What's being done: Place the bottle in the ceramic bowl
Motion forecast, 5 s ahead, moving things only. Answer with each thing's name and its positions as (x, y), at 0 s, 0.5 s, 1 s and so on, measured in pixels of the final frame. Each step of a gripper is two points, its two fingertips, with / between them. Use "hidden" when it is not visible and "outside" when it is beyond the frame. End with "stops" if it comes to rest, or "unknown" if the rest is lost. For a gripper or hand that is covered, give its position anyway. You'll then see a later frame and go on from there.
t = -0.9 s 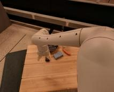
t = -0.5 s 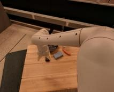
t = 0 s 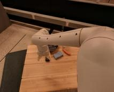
robot's right gripper: (40, 61)/(51, 60) (40, 61)/(51, 60) (40, 61)/(51, 59) (40, 61)/(51, 59) (40, 60)/(51, 58) (35, 49)/(46, 46) (35, 48)/(46, 45) (36, 43)/(46, 40) (34, 45)/(43, 41) (34, 46)/(42, 42) (32, 48)/(41, 45)

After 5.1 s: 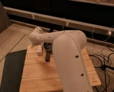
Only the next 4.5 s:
small white bottle: (40, 49) (40, 49) (40, 49) (40, 49) (40, 49) (40, 48) (41, 42) (47, 40) (49, 43) (49, 45)
robot's right gripper: (31, 48)/(40, 45) (32, 49)/(41, 46) (33, 50)/(41, 47) (34, 51)/(42, 48) (36, 53)/(42, 50) (38, 50)/(39, 50) (40, 43)/(41, 43) (47, 42)/(49, 42) (46, 47)/(51, 46) (44, 47)/(54, 46)

